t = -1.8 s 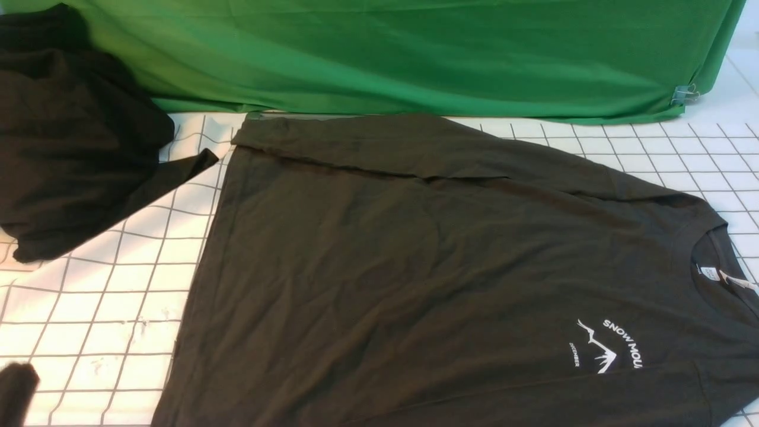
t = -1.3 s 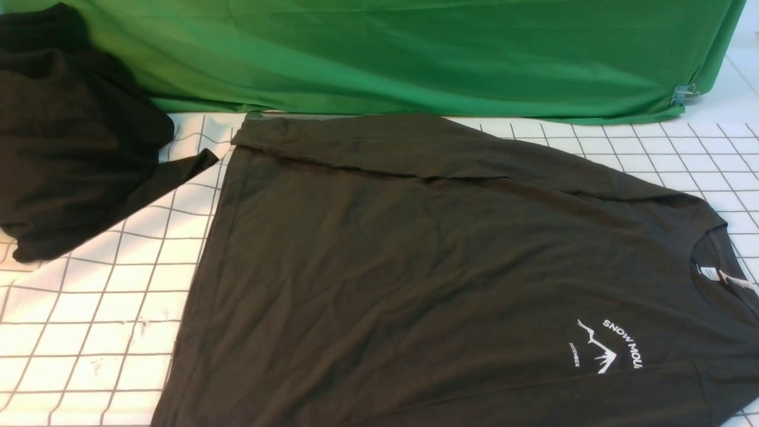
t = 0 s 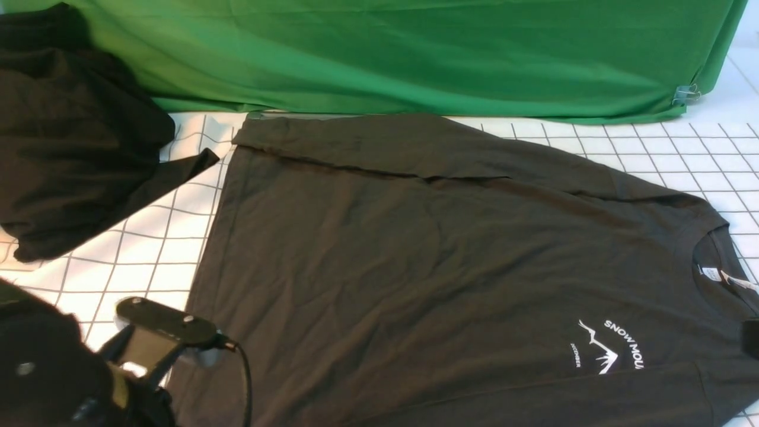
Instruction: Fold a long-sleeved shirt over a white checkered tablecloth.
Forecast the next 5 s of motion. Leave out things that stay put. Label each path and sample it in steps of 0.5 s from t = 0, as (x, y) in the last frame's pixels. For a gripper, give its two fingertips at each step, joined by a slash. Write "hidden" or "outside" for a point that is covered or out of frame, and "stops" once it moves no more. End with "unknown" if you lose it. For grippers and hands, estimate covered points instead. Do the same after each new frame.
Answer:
robot's left gripper: outside outside (232, 363)/(235, 365) (242, 156)/(245, 158) (225, 176)/(240, 187) (214, 121)/(261, 135) (223, 125)/(257, 121) (241, 129)/(264, 123) (248, 114)/(251, 114) (248, 63)/(251, 63) (190, 189)/(194, 189)
robot's right gripper: outside (740, 323)/(741, 323) (745, 292)/(746, 292) (747, 278)/(748, 278) (746, 278)/(747, 278) (745, 281)/(747, 281) (745, 283)/(746, 283) (744, 287)/(746, 286) (741, 299)/(744, 298) outside (752, 287)/(755, 287)

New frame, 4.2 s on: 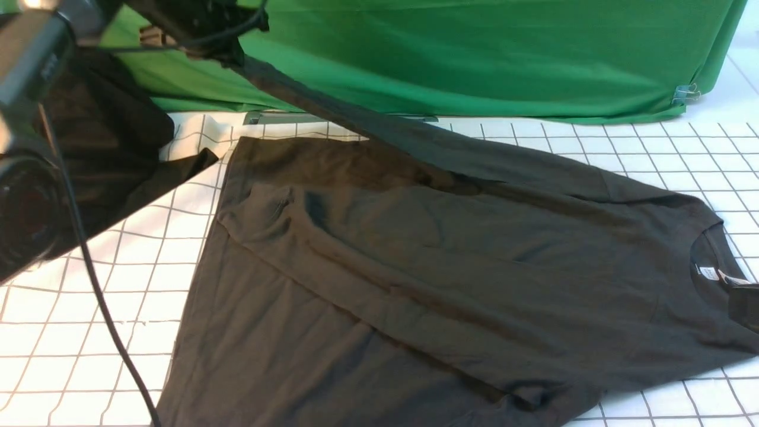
dark long-sleeved shirt: (432, 280) (432, 282) (429, 298) (429, 299) (429, 299) (423, 301) (416, 303) (413, 304) (402, 310) (396, 314) (396, 314)
robot's left gripper: (237, 54)/(240, 54) (233, 81)/(236, 81) (192, 264)/(195, 263) (155, 314)/(203, 316) outside outside outside outside outside outside outside
robot's right gripper: (742, 299)/(745, 299) outside (751, 284)/(754, 284) (750, 284)/(753, 284) (747, 277)/(750, 277) (744, 286)/(747, 285) (647, 424)/(649, 423) outside/(610, 400) outside outside/(603, 412) outside

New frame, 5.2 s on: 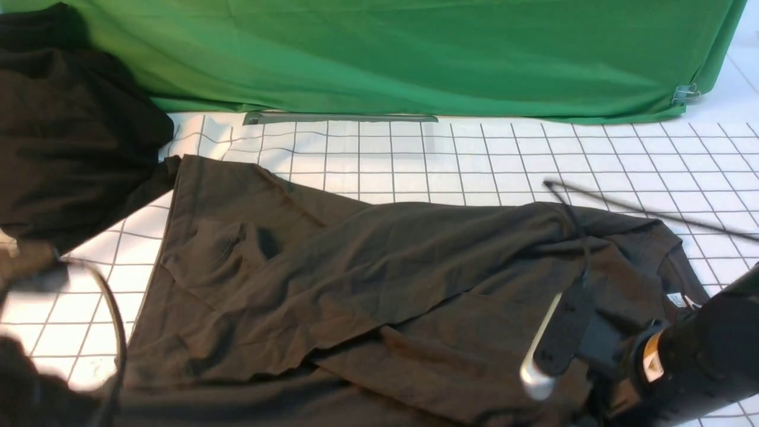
dark long-sleeved shirt: (396, 314) (402, 261) (406, 240) (407, 237) (407, 237) (406, 237) (409, 231) stops
robot's left gripper: outside (99, 157)/(103, 157) (167, 134)/(170, 134) (178, 152)/(181, 152) (173, 159)/(176, 158) (173, 159)/(176, 159) (172, 160)/(175, 160) (150, 149)/(169, 149) (203, 130)/(216, 129) (239, 172)/(239, 172) (218, 154)/(219, 154)
robot's right gripper: (585, 425)/(586, 423) (567, 240)/(568, 239) (521, 203)/(522, 201) (528, 188)/(556, 171) (657, 221)/(696, 218) (643, 257)/(649, 257) (651, 197)/(652, 196) (627, 199)/(651, 194) (658, 125)/(673, 122) (649, 144)/(663, 141) (675, 167)/(690, 165)

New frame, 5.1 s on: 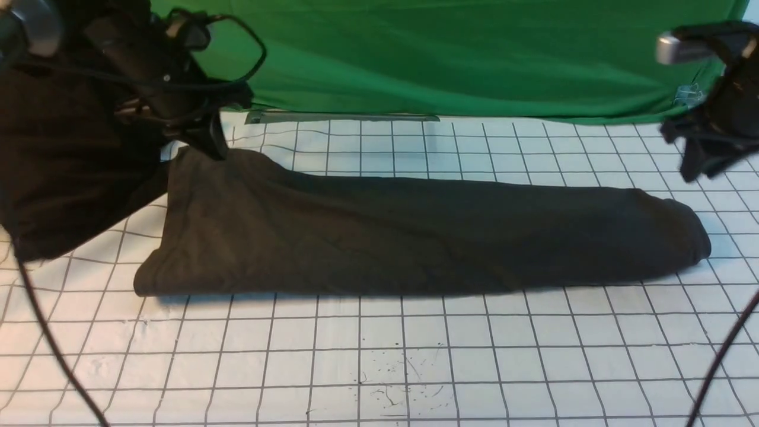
dark long-sleeved shirt: (409, 230) (408, 234) (408, 235) (413, 240) (413, 240) (412, 240) (478, 237) (460, 232) (398, 241) (385, 245) (384, 243)
robot's left gripper: (225, 152)/(226, 151) (217, 291)/(217, 291) (206, 296)/(207, 296) (218, 296)/(218, 296) (214, 263)/(215, 263) (190, 213)/(190, 213) (160, 197)/(161, 197) (175, 183)/(175, 183) (180, 183)/(180, 183) (181, 183)/(181, 183) (256, 194)/(257, 194)
robot's right gripper: (688, 175)/(707, 173) (692, 243)/(739, 245) (670, 252)/(703, 254) (712, 271)/(727, 272) (682, 217)/(741, 223) (668, 262)/(689, 264) outside (578, 120)/(581, 120) (312, 196)/(315, 196) (239, 210)/(286, 211) (488, 111)/(489, 111)

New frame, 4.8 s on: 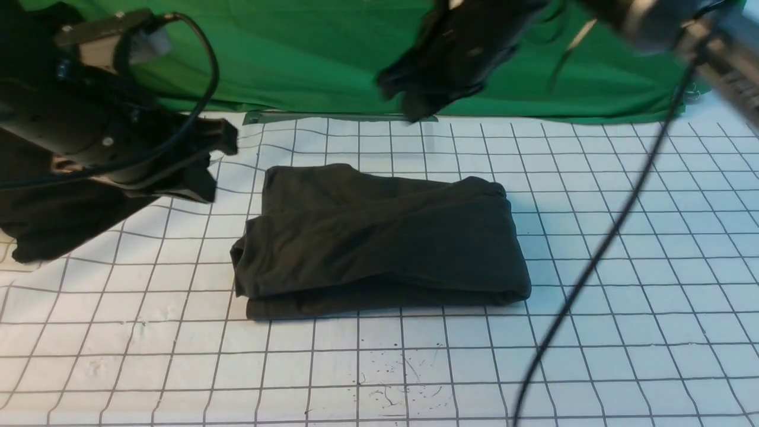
robot's left gripper: (214, 188)/(215, 188) (333, 237)/(334, 237) (288, 240)/(288, 240) (259, 198)/(266, 197) (255, 227)/(281, 224) (257, 186)/(259, 186) (243, 189)/(255, 189) (304, 193)/(311, 193) (347, 241)/(348, 241) (352, 243)/(353, 244) (403, 249)/(403, 249)
robot's right gripper: (418, 107)/(430, 104) (482, 229)/(482, 229) (527, 297)/(527, 297) (532, 268)/(532, 268) (527, 268)/(527, 268) (526, 266)/(526, 266) (524, 256)/(524, 256) (475, 178)/(475, 178) (459, 196)/(459, 196) (488, 128)/(497, 124) (479, 200)/(493, 193)

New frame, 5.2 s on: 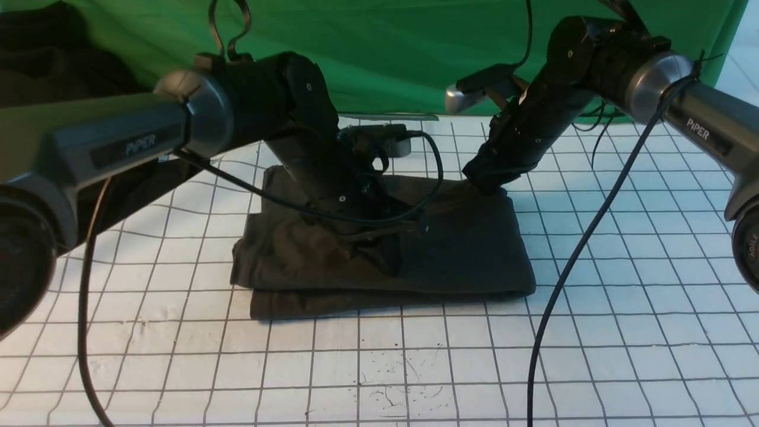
robot's left gripper: (401, 266)/(401, 266) (396, 271)/(396, 271) (351, 244)/(351, 244) (334, 267)/(334, 267) (309, 273)/(309, 273) (278, 230)/(279, 230) (197, 134)/(197, 134) (24, 256)/(24, 256) outside outside (16, 385)/(17, 385)
robot's right gripper: (483, 187)/(485, 186) (473, 162)/(487, 159) (483, 146)/(484, 146) (486, 206)/(486, 206) (502, 235)/(503, 235) (542, 198)/(543, 198) outside outside outside outside outside

